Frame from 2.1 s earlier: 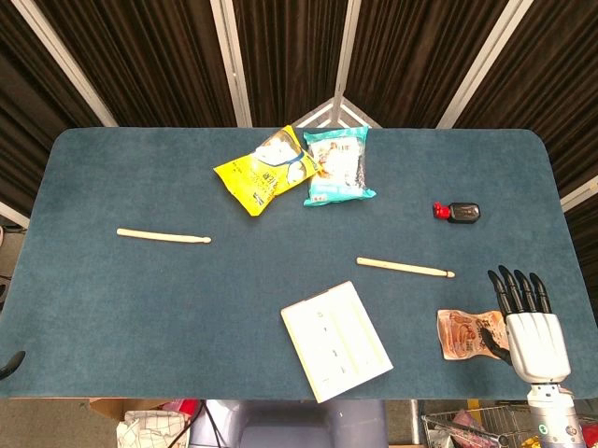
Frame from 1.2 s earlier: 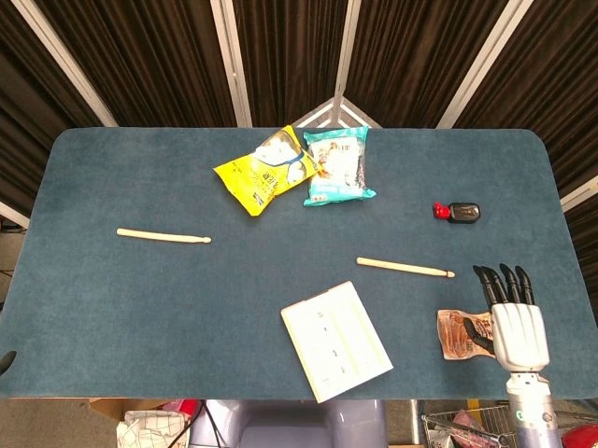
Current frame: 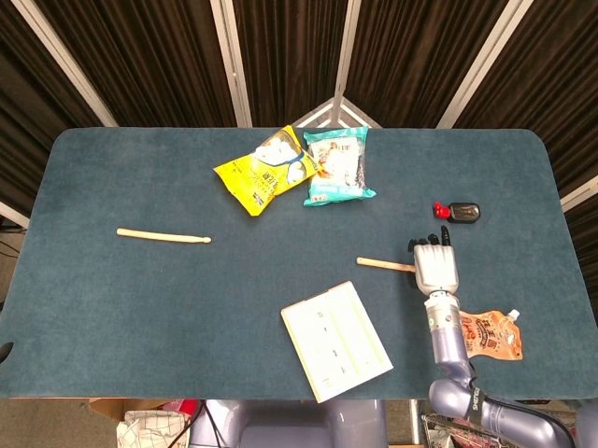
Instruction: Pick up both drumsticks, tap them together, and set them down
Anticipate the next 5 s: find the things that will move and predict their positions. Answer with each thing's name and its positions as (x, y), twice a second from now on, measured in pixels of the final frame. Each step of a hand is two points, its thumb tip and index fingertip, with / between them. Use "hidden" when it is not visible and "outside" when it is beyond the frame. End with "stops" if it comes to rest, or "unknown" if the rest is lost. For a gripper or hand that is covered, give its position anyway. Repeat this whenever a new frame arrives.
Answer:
wooden drumstick: (406, 268) (406, 268) (406, 268) (405, 269) (403, 268) (391, 270) (387, 262) (383, 242) (392, 224) (398, 212) (411, 213)
left robot hand: (11, 343)/(0, 299) (16, 342)/(0, 297) (20, 342)/(0, 295) (20, 342)/(0, 295) (20, 342)/(0, 295) (21, 341)/(0, 293) (8, 328)/(0, 275) (31, 293)/(20, 235) (77, 258)/(80, 207) (115, 246)/(120, 209) (137, 245)/(141, 219)
right robot hand: (414, 278)/(409, 250) (420, 275)/(417, 257) (422, 275)/(419, 260) (418, 276)/(414, 262) (415, 276)/(411, 262) (405, 280)/(399, 266) (394, 273)/(396, 259) (391, 253)/(393, 239) (397, 235)/(400, 221) (403, 225)/(408, 210) (414, 225)/(420, 210)

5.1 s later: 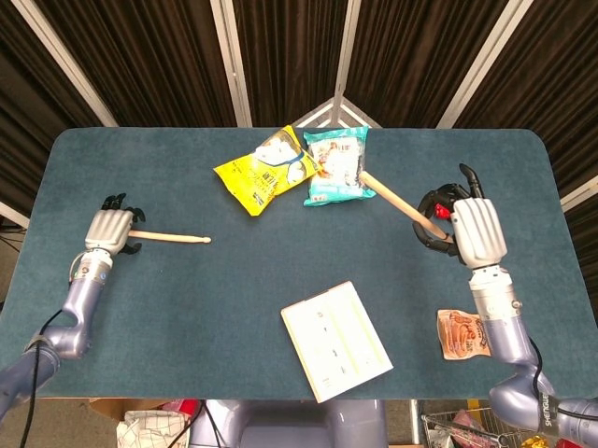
wooden drumstick: (163, 236) (163, 240) (164, 241) (166, 240) (168, 239) (164, 236) (159, 232) (161, 224) (175, 221) (195, 233) (210, 227)
wooden drumstick: (413, 213) (422, 214) (422, 214) (424, 215) (428, 215) (426, 214) (421, 213) (411, 212) (386, 206) (346, 193) (326, 188)
left robot hand: (140, 245)/(144, 220) (144, 246)/(146, 233) (145, 247)/(147, 235) (147, 248)/(150, 235) (148, 248)/(152, 235) (145, 246)/(149, 234) (140, 243)/(145, 231) (143, 235)/(147, 222) (160, 231)/(162, 217) (185, 239)/(186, 226) (203, 234)/(202, 221)
right robot hand: (416, 225)/(421, 210) (424, 225)/(430, 211) (425, 225)/(431, 211) (427, 226)/(433, 212) (430, 225)/(436, 211) (428, 224)/(434, 210) (424, 224)/(430, 210) (414, 223)/(420, 209) (390, 218)/(395, 203) (353, 204)/(357, 189) (335, 197)/(336, 183)

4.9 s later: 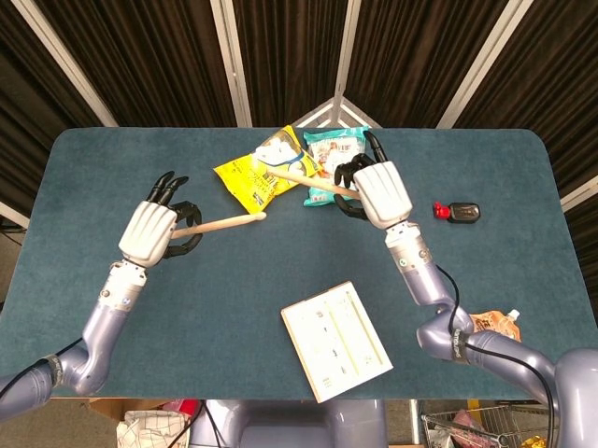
wooden drumstick: (206, 228) (238, 220) (260, 224) (266, 220) (266, 216) (266, 216) (254, 219) (197, 224) (166, 229) (169, 243) (169, 251)
wooden drumstick: (327, 187) (316, 197) (309, 202) (305, 204) (304, 206) (304, 207) (314, 203) (345, 203) (347, 227) (349, 236) (349, 240)
left robot hand: (199, 235)/(198, 222) (228, 230)/(225, 217) (251, 233)/(248, 221) (258, 230)/(255, 218) (257, 227)/(253, 214) (257, 226)/(253, 214) (242, 229)/(240, 217) (180, 234)/(181, 221) (144, 238)/(149, 224) (149, 249)/(156, 234) (147, 253)/(156, 234)
right robot hand: (336, 196)/(337, 182) (326, 205)/(327, 192) (320, 210)/(321, 197) (317, 213)/(318, 199) (317, 215)/(318, 201) (317, 217)/(318, 203) (326, 213)/(327, 199) (355, 213)/(356, 200) (359, 236)/(358, 223) (360, 244)/(358, 232) (360, 249)/(357, 236)

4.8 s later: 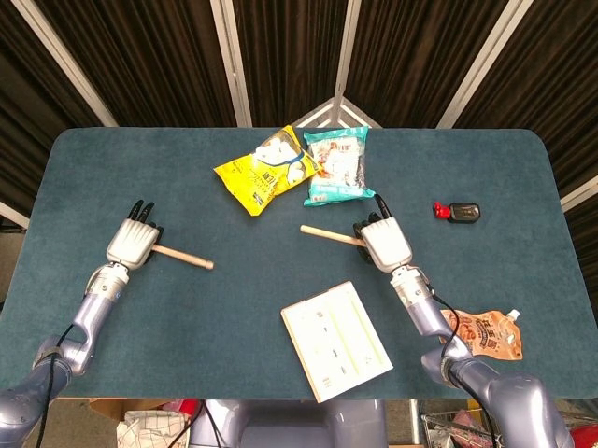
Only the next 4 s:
wooden drumstick: (349, 240) (348, 240) (355, 244) (360, 246) (368, 245) stops
left robot hand: (150, 255)/(159, 239) (142, 250)/(152, 226) (126, 247)/(136, 209) (97, 235)/(101, 192) (88, 236)/(90, 191) (89, 239)/(89, 192) (76, 254)/(71, 197) (38, 296)/(30, 237) (28, 321)/(18, 261)
right robot hand: (360, 248)/(358, 236) (360, 249)/(355, 236) (366, 253)/(361, 240) (372, 255)/(365, 241) (381, 254)/(372, 236) (388, 251)/(378, 223) (413, 246)/(406, 199) (467, 262)/(479, 207) (498, 301)/(506, 242)

